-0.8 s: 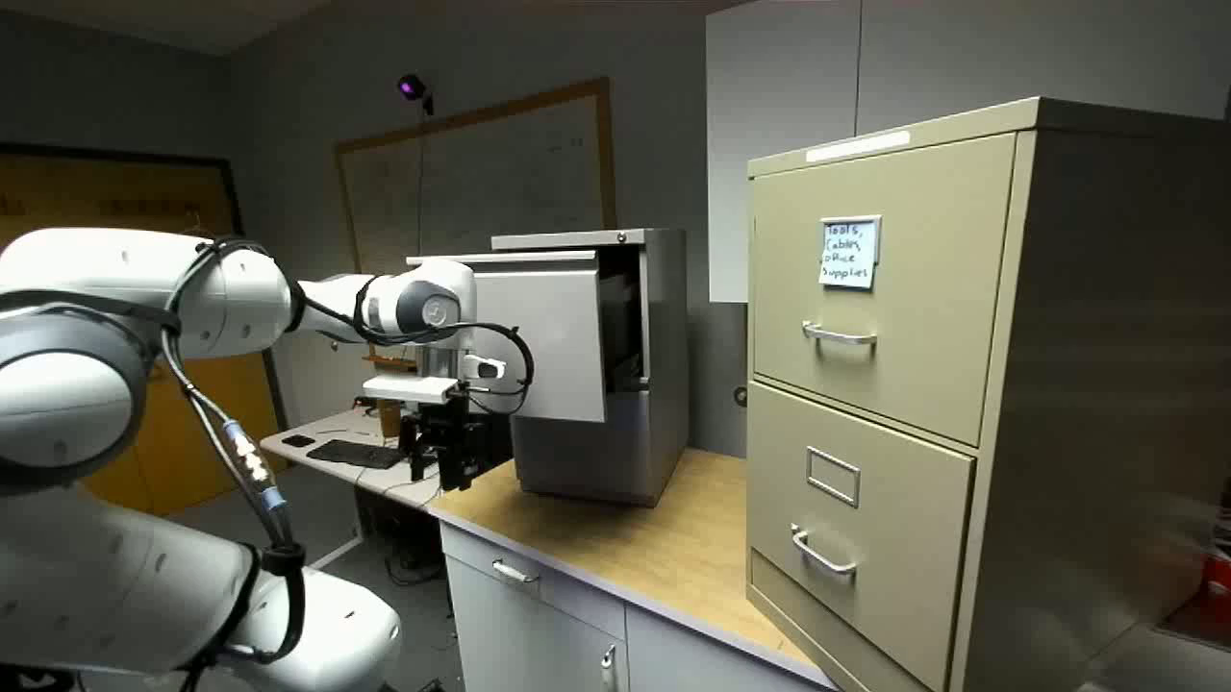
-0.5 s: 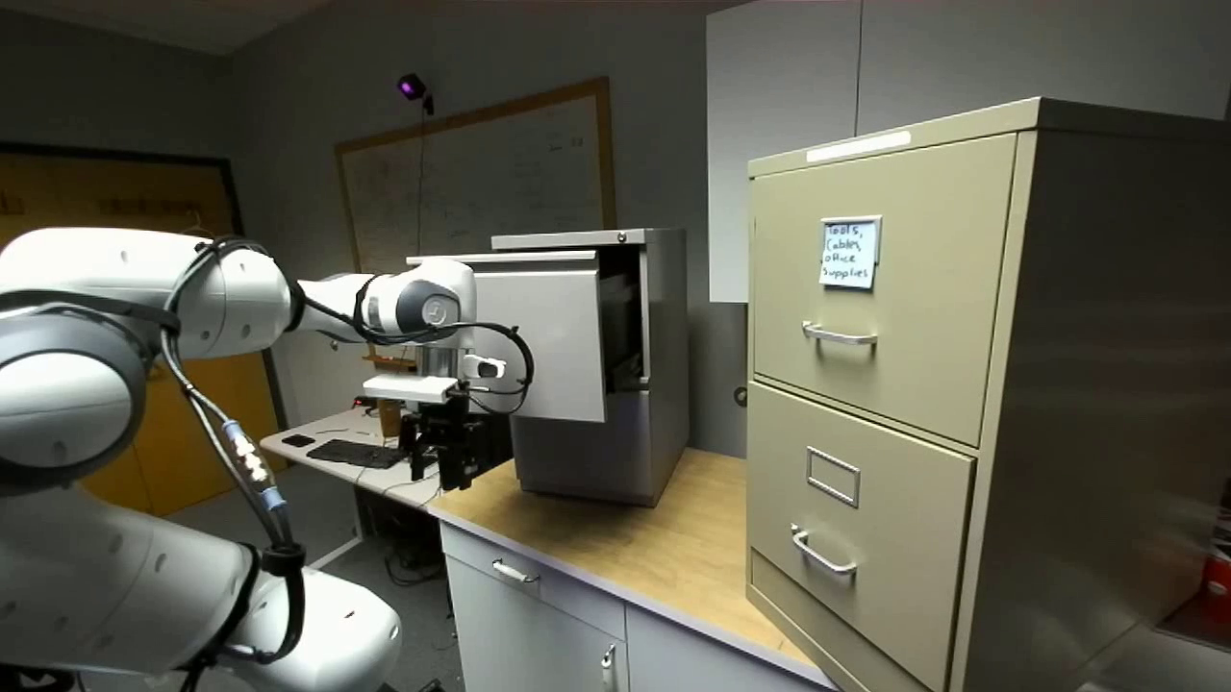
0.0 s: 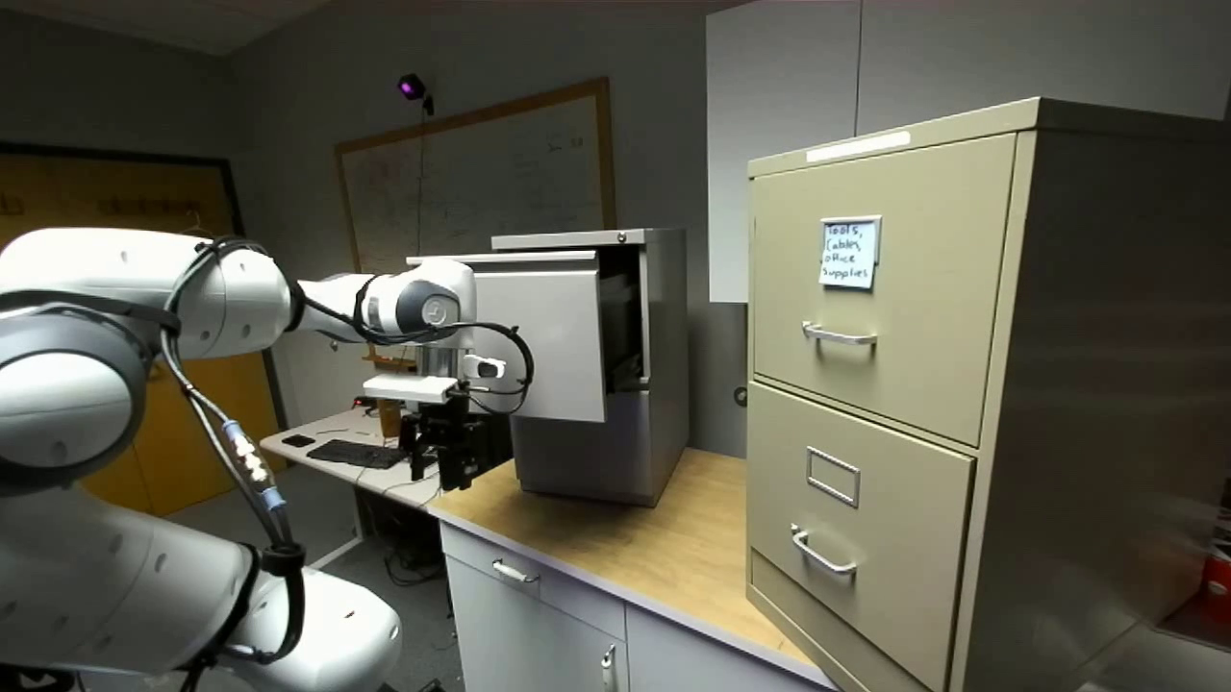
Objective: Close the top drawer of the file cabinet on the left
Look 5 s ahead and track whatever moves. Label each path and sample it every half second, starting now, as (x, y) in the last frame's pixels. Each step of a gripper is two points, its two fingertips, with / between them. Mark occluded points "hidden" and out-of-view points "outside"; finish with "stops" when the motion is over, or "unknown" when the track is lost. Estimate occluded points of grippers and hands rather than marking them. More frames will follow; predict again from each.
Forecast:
gray file cabinet drawer: (525, 334) (525, 334) (525, 334) (525, 334) (525, 334) (525, 334) (525, 334) (527, 334) (537, 330) (551, 323) (561, 319)
gripper: (465, 488)/(421, 480) (465, 488)/(421, 480) (465, 488)/(421, 480) (468, 487)/(424, 479) (486, 461)/(443, 454) (494, 406)/(469, 405) (500, 355)/(499, 355) (501, 318)/(500, 318) (514, 309)/(514, 309) (538, 301)/(537, 301) (563, 291)/(562, 291)

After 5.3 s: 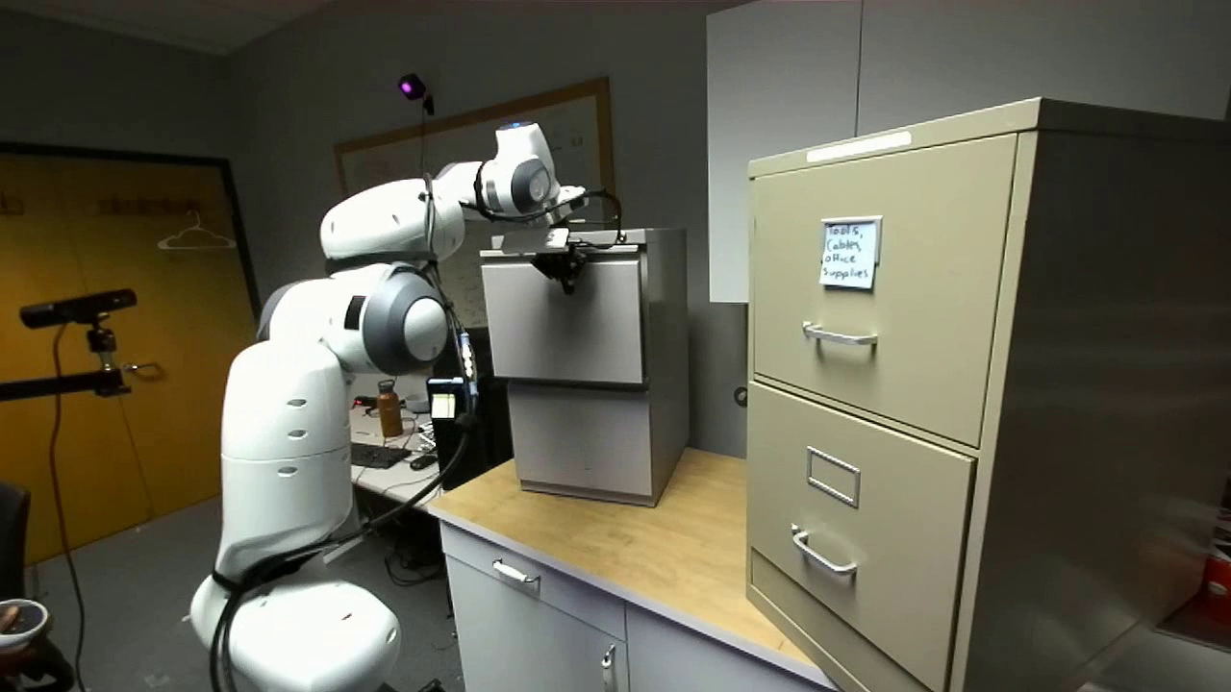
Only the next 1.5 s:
gripper: (571, 291)/(570, 291) (588, 295)/(587, 295) (601, 300)/(601, 300) (606, 305)/(606, 305)

